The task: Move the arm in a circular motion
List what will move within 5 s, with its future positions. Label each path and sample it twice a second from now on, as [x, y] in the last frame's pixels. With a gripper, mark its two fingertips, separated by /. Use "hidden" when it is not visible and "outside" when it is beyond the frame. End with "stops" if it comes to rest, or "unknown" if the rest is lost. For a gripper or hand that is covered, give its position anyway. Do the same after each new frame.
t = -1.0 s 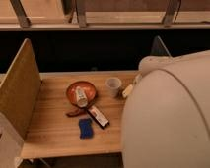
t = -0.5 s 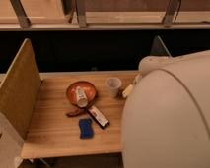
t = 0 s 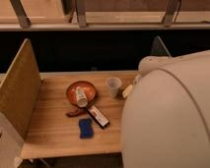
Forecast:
robot's right gripper: [126, 97]/[147, 90] [126, 97]/[147, 90] [126, 97]/[147, 90] [120, 86]/[139, 77] [103, 88]/[119, 76] [86, 99]/[99, 83] [84, 110]/[97, 91] [105, 104]/[123, 88] [135, 91]/[159, 81] [113, 90]/[132, 78] [94, 98]/[108, 82]

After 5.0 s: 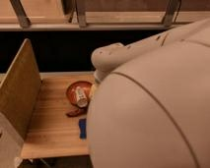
robot's right gripper: [94, 98]/[108, 82] [90, 109]/[101, 89] [113, 101]/[129, 83] [117, 90]/[135, 75] [93, 99]/[106, 81] [84, 112]/[96, 92] [102, 116]/[117, 98] [130, 100]/[148, 85] [114, 90]/[129, 74] [91, 105]/[103, 85] [92, 114]/[102, 92]

